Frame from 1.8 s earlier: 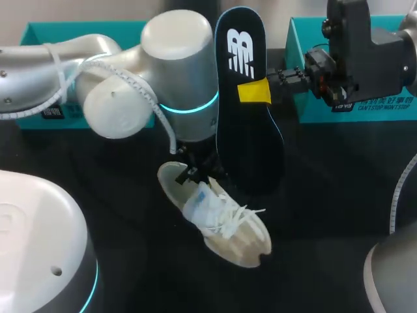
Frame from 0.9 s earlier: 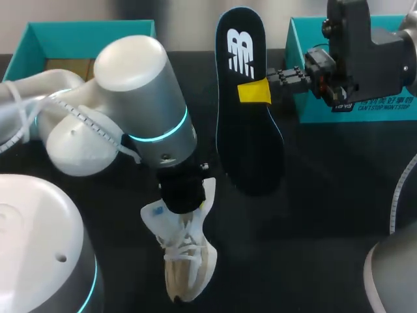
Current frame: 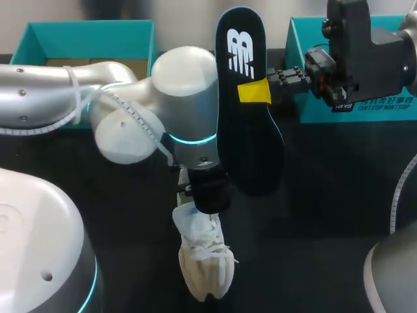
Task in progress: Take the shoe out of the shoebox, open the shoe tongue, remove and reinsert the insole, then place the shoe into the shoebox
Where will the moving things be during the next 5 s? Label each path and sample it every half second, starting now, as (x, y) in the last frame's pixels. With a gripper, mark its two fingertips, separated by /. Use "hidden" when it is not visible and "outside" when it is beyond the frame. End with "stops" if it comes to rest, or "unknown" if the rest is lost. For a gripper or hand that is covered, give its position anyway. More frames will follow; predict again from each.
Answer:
black and blue insole: (247, 106) (247, 106) (247, 106) (247, 106) (247, 105) (249, 104) (251, 103) (249, 96) (245, 90) (241, 89) (236, 90)
robot's left gripper: (215, 212)/(213, 213) (226, 211)/(218, 212) (248, 189)/(215, 198) (232, 145)/(200, 161) (209, 118)/(189, 141) (197, 88)/(191, 115) (191, 72)/(191, 101) (183, 69)/(184, 98) (182, 71)/(184, 100) (185, 83)/(185, 113) (185, 89)/(186, 120)
robot's right gripper: (238, 97)/(238, 97) (238, 97)/(238, 97) (238, 97)/(238, 97) (238, 97)/(238, 97) (238, 97)/(238, 97) (238, 97)/(238, 97) (241, 93)/(241, 93) (243, 74)/(243, 75) (234, 66)/(234, 66) (242, 65)/(241, 66) (238, 67)/(238, 69)

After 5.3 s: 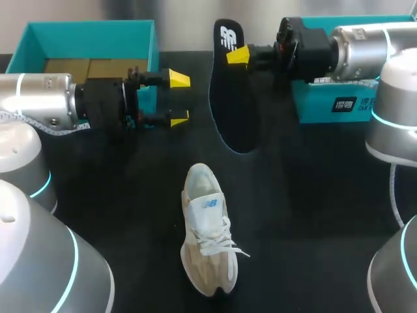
black and blue insole: (233, 91) (230, 96) (220, 98) (216, 98) (216, 98) (217, 96) (215, 99) (197, 108) (188, 110) (186, 106) (185, 101)
robot's left gripper: (189, 88)/(188, 118) (190, 88)/(191, 118) (200, 90)/(200, 120) (211, 92)/(210, 114) (215, 96)/(214, 108) (219, 102)/(218, 104) (219, 103)/(219, 105) (196, 109)/(196, 112) (189, 109)/(189, 112) (186, 110)/(186, 113) (187, 102)/(187, 104)
robot's right gripper: (227, 65)/(227, 66) (224, 72)/(224, 73) (214, 76)/(214, 77) (209, 76)/(210, 77) (209, 76)/(210, 77) (210, 76)/(210, 77) (211, 68)/(211, 80) (230, 71)/(232, 104) (236, 72)/(239, 105) stops

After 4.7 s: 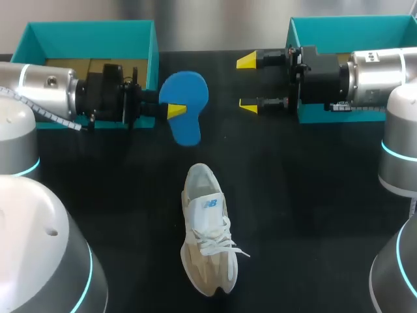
black and blue insole: (185, 105) (186, 99) (188, 107) (192, 114) (197, 126) stops
robot's left gripper: (186, 109)/(186, 112) (186, 100)/(186, 102) (188, 103)/(188, 103) (190, 105)/(190, 104) (194, 114)/(194, 112) stops
robot's right gripper: (236, 72)/(239, 105) (236, 72)/(239, 105) (236, 72)/(239, 105) (236, 72)/(239, 105) (235, 75)/(240, 108) (227, 64)/(243, 98) (215, 40)/(243, 73) (194, 51)/(234, 71) (171, 63)/(217, 69) (159, 73)/(204, 70) (184, 64)/(230, 68)

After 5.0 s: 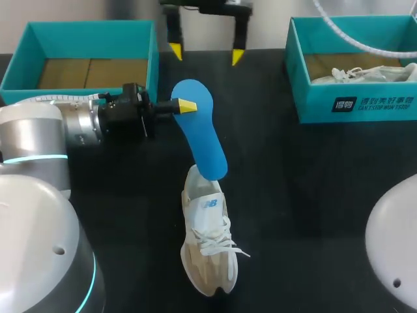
black and blue insole: (199, 127) (199, 127) (198, 124) (196, 120) (188, 101) (179, 78) (172, 61) (174, 68) (179, 75) (182, 80) (189, 83)
robot's left gripper: (196, 113)/(196, 111) (196, 113)/(196, 111) (196, 113)/(196, 111) (195, 110)/(195, 108) (181, 90)/(181, 89) (177, 64)/(176, 65) (172, 64)/(172, 66) (176, 75)/(176, 78) (180, 80)/(180, 83) (181, 84)/(181, 87) (187, 85)/(187, 87)
robot's right gripper: (184, 64)/(230, 68) (218, 72)/(262, 85) (233, 69)/(268, 90) (240, 66)/(263, 95) (247, 68)/(258, 101) (245, 69)/(251, 103) (241, 70)/(246, 104) stops

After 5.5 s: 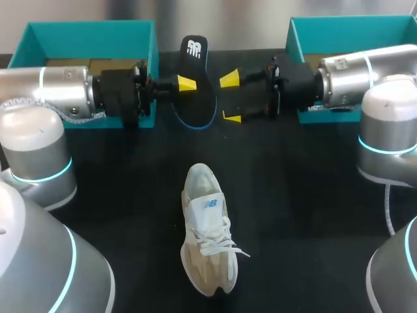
black and blue insole: (195, 86) (195, 87) (198, 88) (202, 89) (205, 91) (206, 92) (207, 92) (207, 92) (209, 92) (211, 91) (213, 90)
robot's left gripper: (195, 91)/(195, 93) (195, 91)/(195, 93) (199, 93)/(199, 95) (204, 95)/(204, 97) (206, 96)/(206, 98) (207, 98)/(207, 99) (207, 97)/(207, 98) (208, 97)/(208, 99) (209, 97)/(209, 99) (198, 93)/(195, 112) (168, 107)/(158, 140)
robot's right gripper: (220, 90)/(223, 117) (219, 89)/(222, 116) (211, 92)/(215, 118) (204, 96)/(209, 118) (204, 106)/(206, 118) (202, 108)/(204, 116) (202, 108)/(203, 114) (202, 109)/(203, 113) (203, 110)/(203, 112) (208, 110)/(209, 112) (214, 114)/(214, 115)

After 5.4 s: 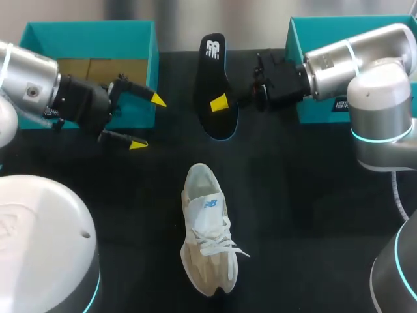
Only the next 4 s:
black and blue insole: (215, 89) (215, 97) (215, 105) (216, 112) (216, 119) (216, 126) (213, 128) (209, 129) (203, 130)
robot's left gripper: (163, 110)/(147, 146) (158, 128)/(141, 164) (144, 143)/(135, 179) (148, 157)/(146, 191) (159, 174)/(158, 206) (161, 176)/(160, 209) (166, 182)/(165, 215) (171, 187)/(169, 219) (172, 186)/(171, 218)
robot's right gripper: (212, 112)/(212, 113) (215, 119)/(215, 119) (209, 128)/(210, 128) (210, 142)/(210, 141) (208, 153)/(209, 153) (207, 157)/(208, 157) (206, 161)/(206, 161) (201, 162)/(201, 161) (196, 165)/(196, 164)

